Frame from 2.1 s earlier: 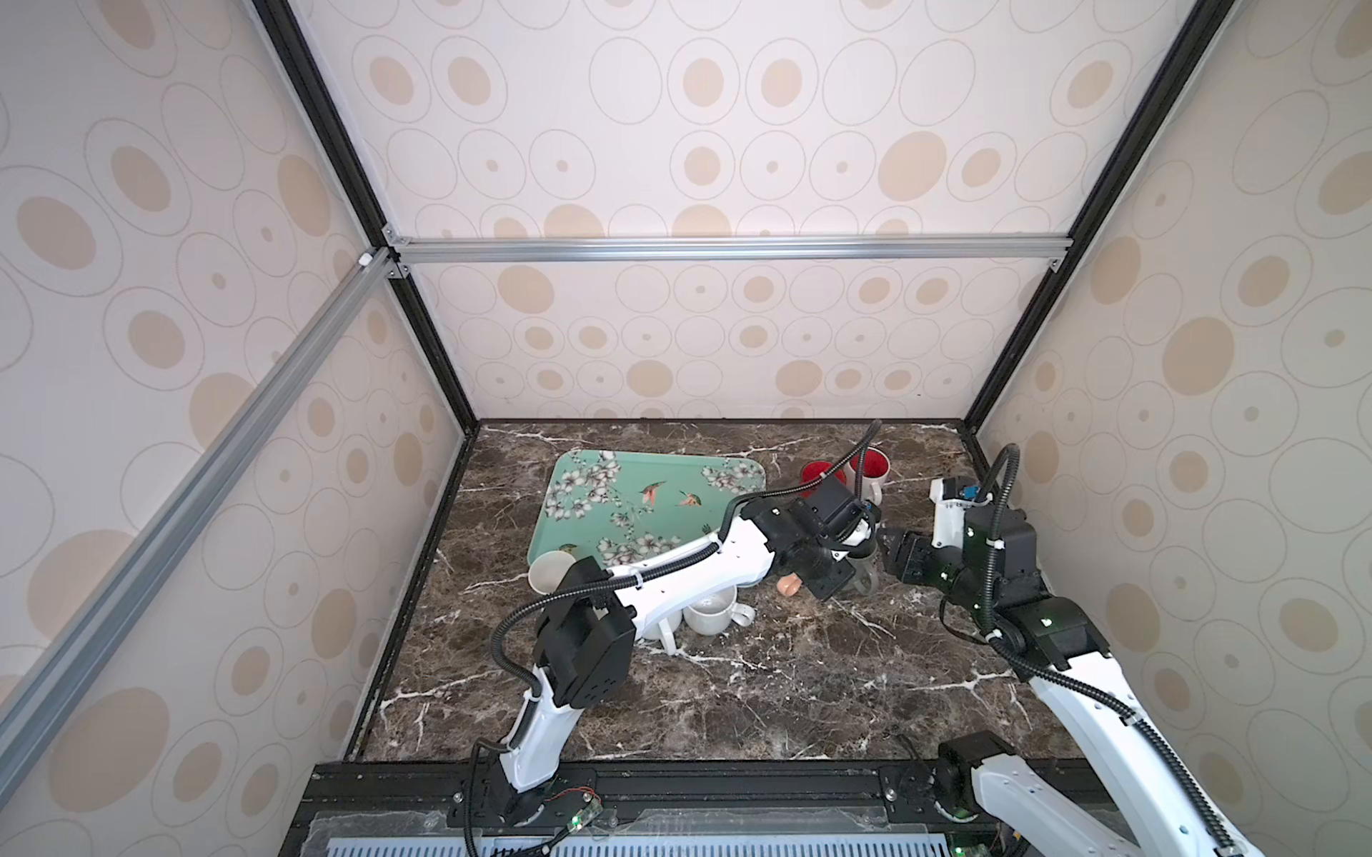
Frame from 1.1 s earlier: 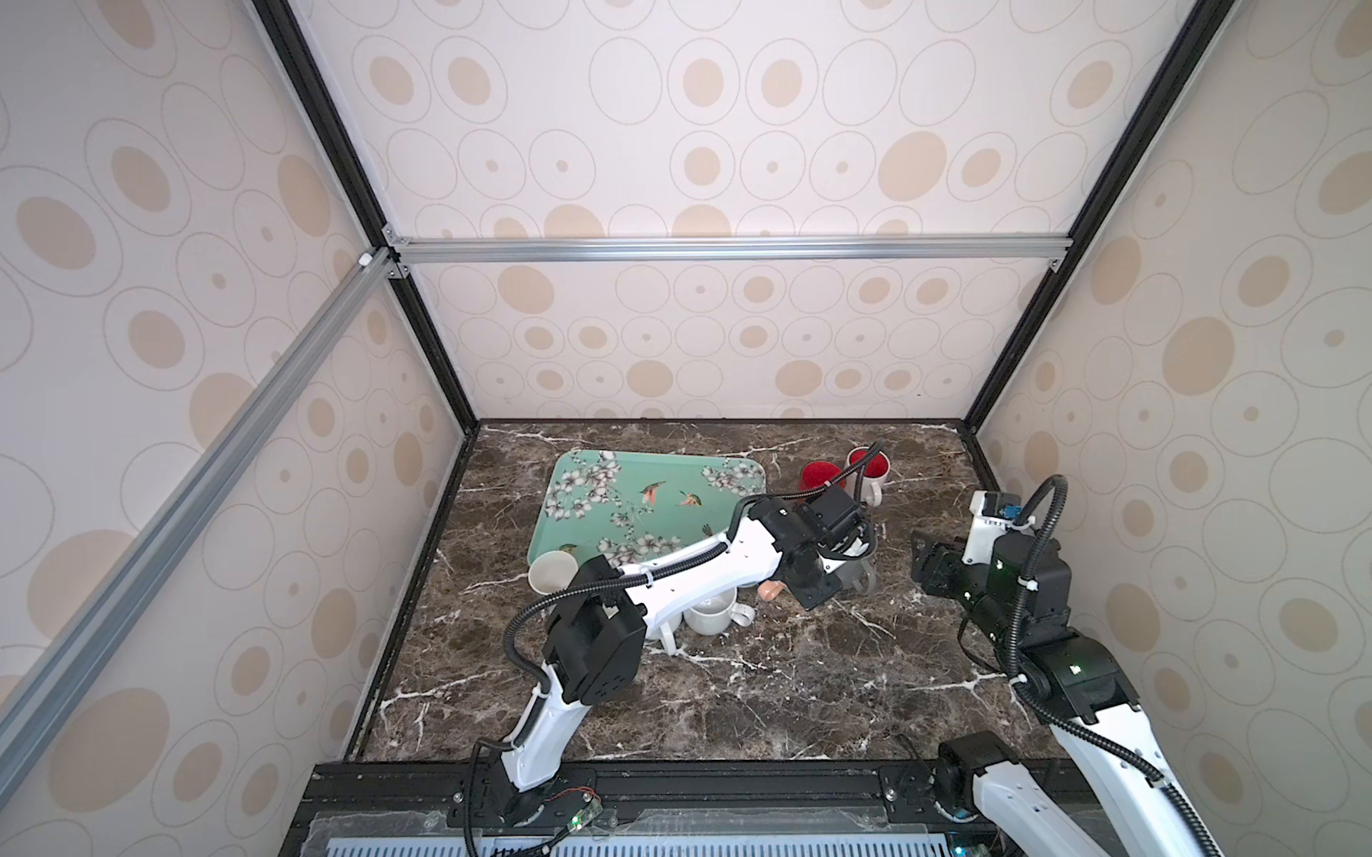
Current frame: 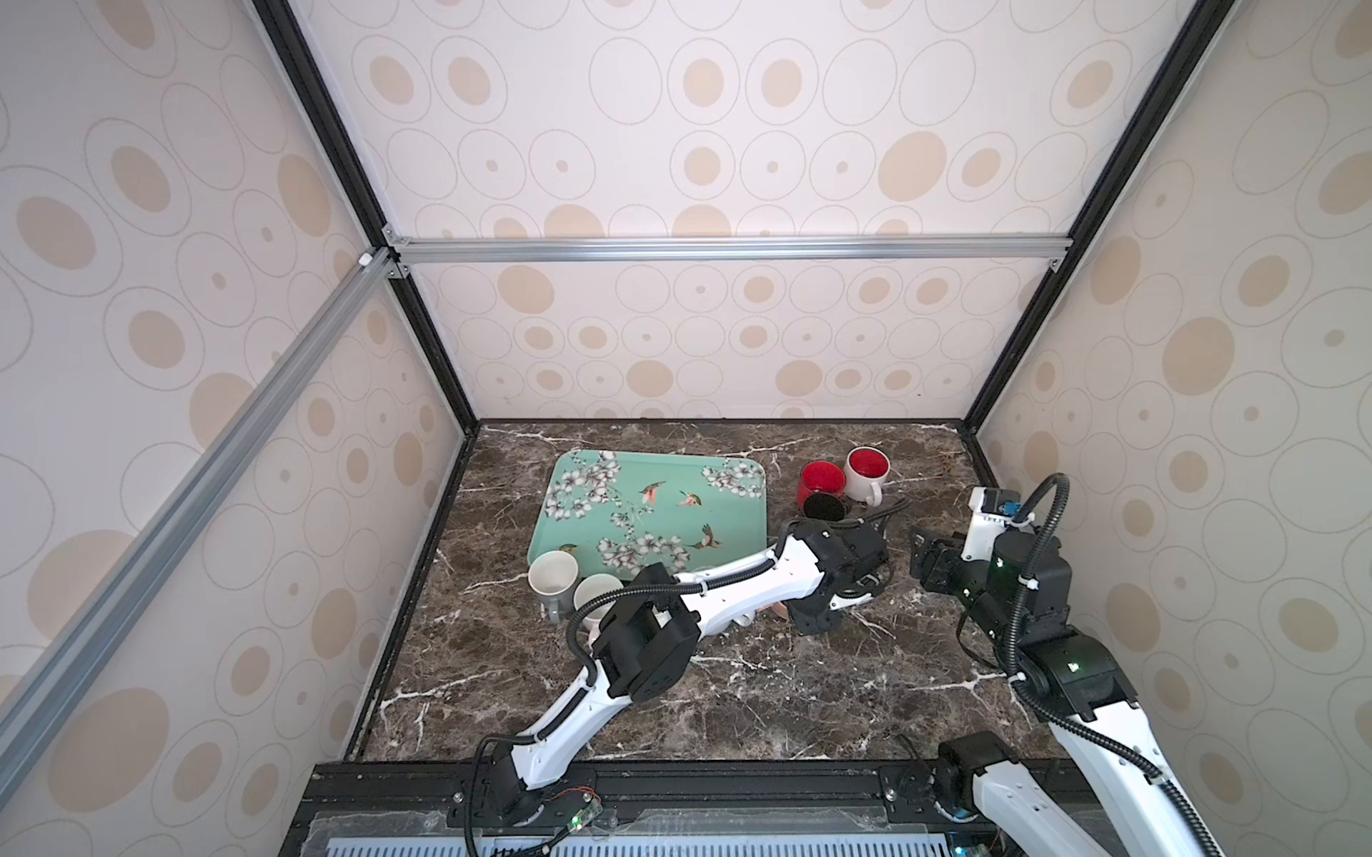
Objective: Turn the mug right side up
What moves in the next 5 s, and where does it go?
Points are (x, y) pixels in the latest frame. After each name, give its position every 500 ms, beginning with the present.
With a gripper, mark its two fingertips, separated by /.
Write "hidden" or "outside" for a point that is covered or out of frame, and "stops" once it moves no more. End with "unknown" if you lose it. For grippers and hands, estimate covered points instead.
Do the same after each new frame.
robot's left gripper: (802, 613)/(804, 618) (792, 601)/(797, 621) (790, 593)/(795, 615) (796, 549)/(805, 579) (718, 507)/(743, 550) (581, 479)/(640, 502) (507, 507)/(567, 499) (491, 526)/(548, 511) (454, 557)/(510, 533) (434, 586)/(488, 556) (466, 580)/(519, 559)
robot's right gripper: (917, 528)/(956, 535) (917, 528)/(956, 535) (917, 528)/(956, 535) (922, 528)/(965, 535) (916, 531)/(981, 537) (929, 537)/(989, 555) (910, 542)/(964, 559) (901, 544)/(954, 556) (890, 541)/(942, 549) stops

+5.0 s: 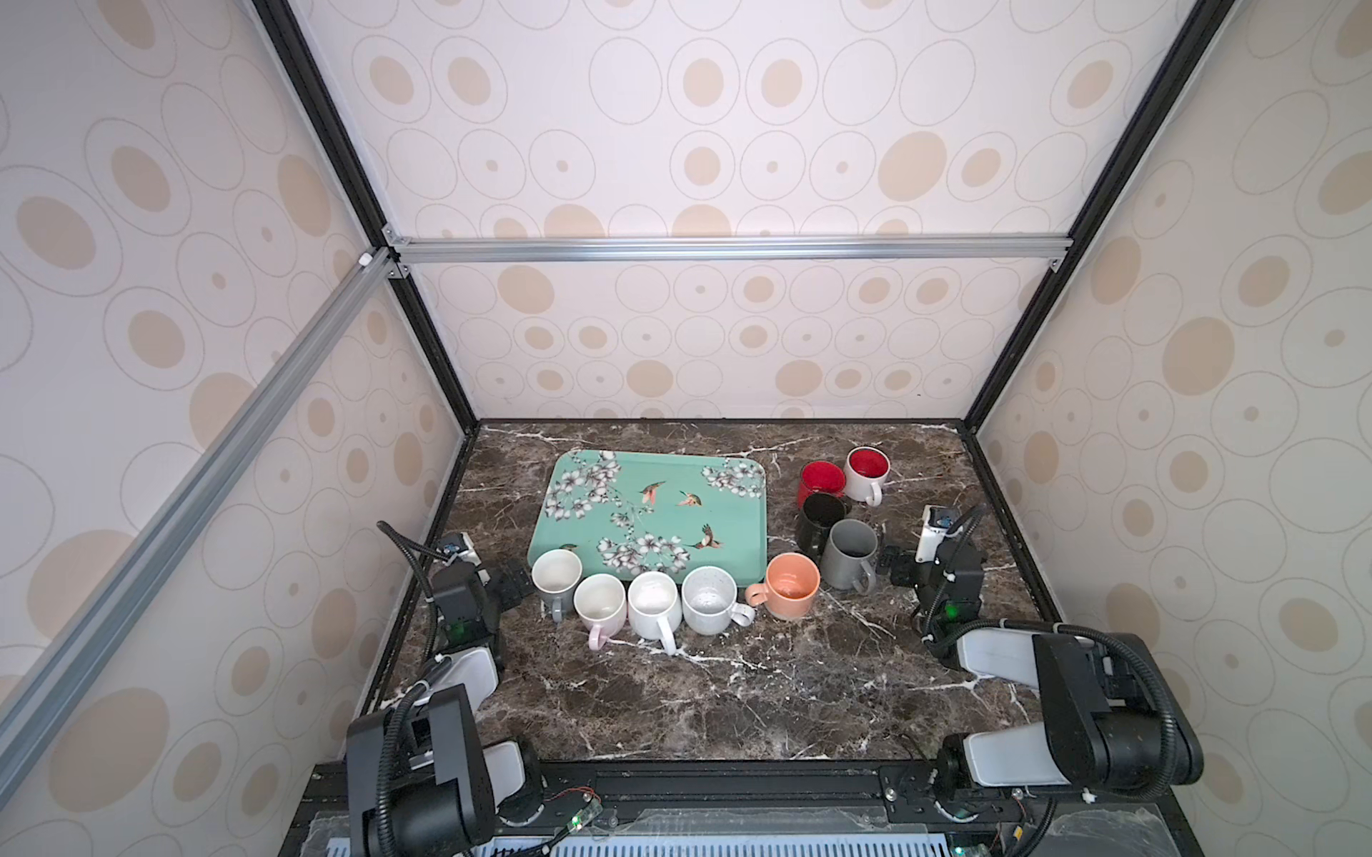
grey mug with cream interior: (557, 581) (562, 578) (555, 582) (558, 582) (564, 581) (566, 581) (561, 580) (550, 577) (627, 568) (640, 643) (637, 659)
robot's left gripper: (466, 580)/(519, 559) (467, 574)/(521, 554) (449, 555)/(498, 530) (497, 585)/(529, 565) (505, 588)/(536, 568) (525, 579)/(550, 565) (540, 589)/(552, 583) (531, 582)/(535, 580) (595, 553)/(600, 552) (612, 648)/(617, 648) (613, 654)/(618, 655)

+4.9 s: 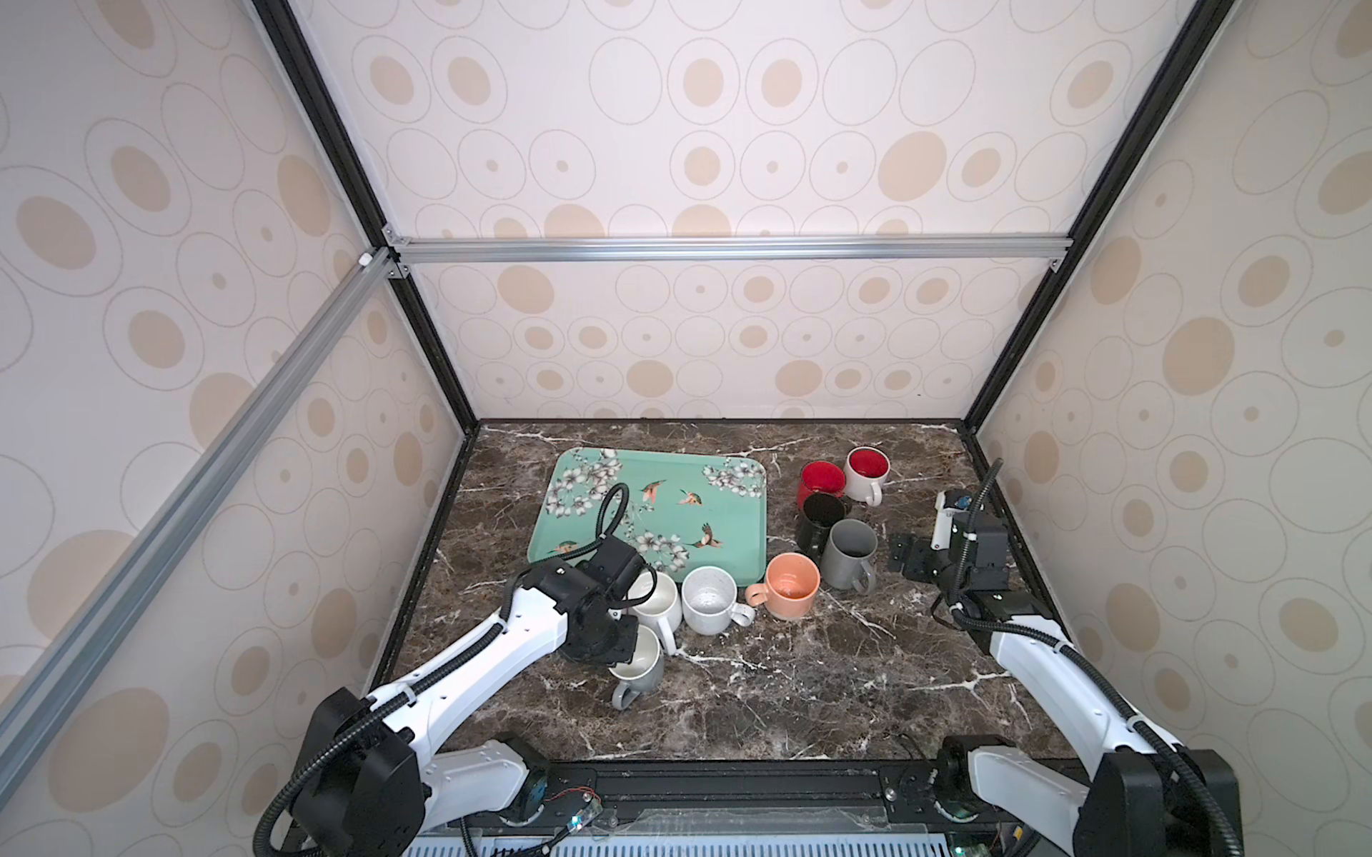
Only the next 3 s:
robot's left gripper: (613, 656)/(618, 657) (610, 643)/(622, 644) (601, 549)/(642, 554) (509, 515)/(568, 508) (487, 569)/(544, 555) (496, 554)/(552, 541) (507, 547)/(563, 540)

